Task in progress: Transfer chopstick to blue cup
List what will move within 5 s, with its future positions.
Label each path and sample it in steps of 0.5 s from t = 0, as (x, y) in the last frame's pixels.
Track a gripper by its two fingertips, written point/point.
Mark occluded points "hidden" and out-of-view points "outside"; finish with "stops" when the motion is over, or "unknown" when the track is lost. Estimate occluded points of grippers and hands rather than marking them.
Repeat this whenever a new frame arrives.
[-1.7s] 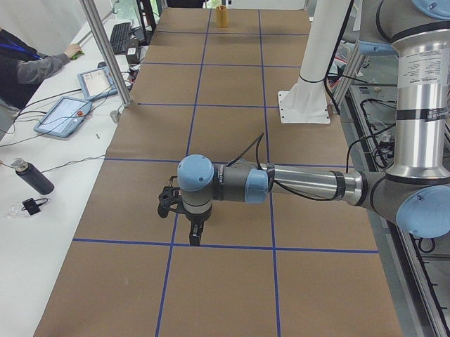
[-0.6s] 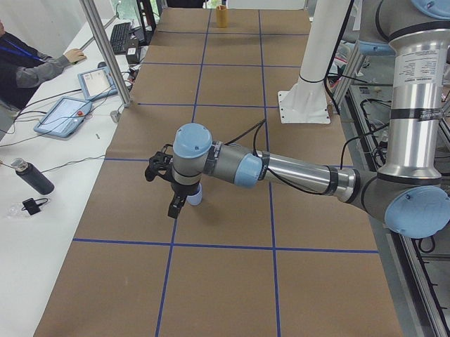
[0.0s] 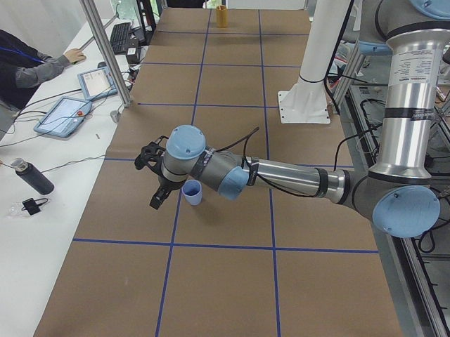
blue cup: (193, 192) (193, 192) (193, 192) (193, 186) (194, 180) (197, 165) (206, 123) (217, 102) (228, 98) (233, 97) (233, 97)
left gripper: (154, 208)/(157, 199) (166, 207)/(170, 198) (178, 206)/(181, 197) (180, 199)/(183, 191) (181, 191)/(184, 184) (187, 175)/(188, 169) (203, 130)/(203, 125) (216, 108)/(216, 103) (229, 102)/(229, 97) (232, 98)/(232, 93) (218, 103)/(217, 98)

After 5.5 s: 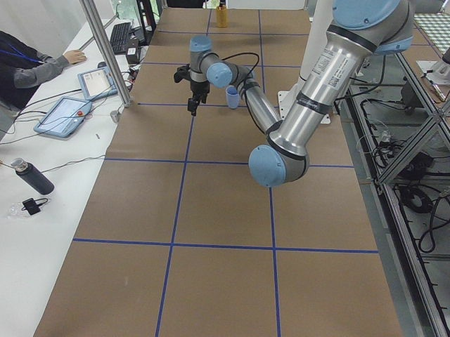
left gripper: (193, 116)/(191, 110) (165, 190)/(168, 185) (137, 261)/(147, 258) (141, 263)/(150, 261) (144, 266)/(153, 263) (146, 267)/(155, 264) (147, 267)/(156, 264) (148, 267)/(157, 264) (148, 268)/(158, 264) (153, 269)/(162, 265) (160, 270)/(168, 265)

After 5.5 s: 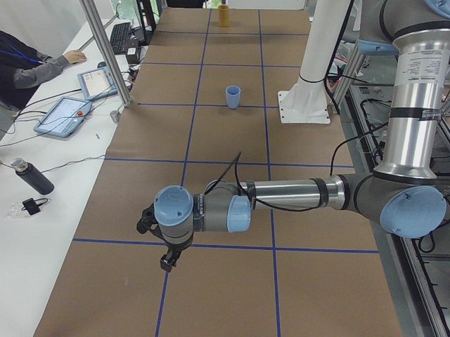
pink chopstick: hidden hidden (214, 27) (218, 44) (223, 62) (227, 77) (228, 86) (230, 94) stops
left gripper: (166, 271)/(174, 265) (171, 270)/(178, 264) (175, 270)/(181, 263) (177, 271)/(183, 264) (178, 272)/(184, 265) (179, 272)/(185, 265) (179, 271)/(185, 264) (179, 270)/(184, 263) (180, 271)/(185, 263) (182, 271)/(186, 263) (185, 261)/(188, 252)
right gripper: outside outside (207, 14)/(205, 13) (211, 33)/(209, 32) (215, 53)/(214, 51) (219, 69)/(217, 67) (221, 76)/(217, 72) (224, 82)/(218, 77) (212, 62)/(209, 57) (201, 41)/(200, 37) outside

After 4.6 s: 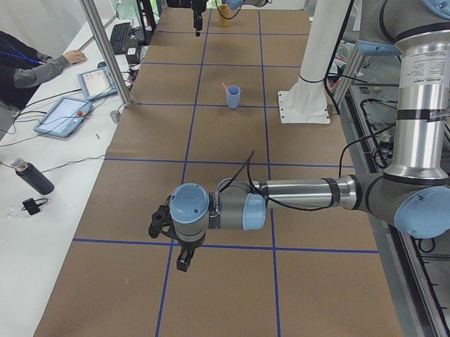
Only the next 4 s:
left gripper: (182, 271)/(186, 263) (185, 258)/(189, 249) (189, 246)/(191, 236) (191, 239)/(194, 228) (193, 237)/(195, 227) (195, 237)/(197, 227) (197, 238)/(199, 227) (199, 239)/(201, 229) (202, 241)/(204, 230)

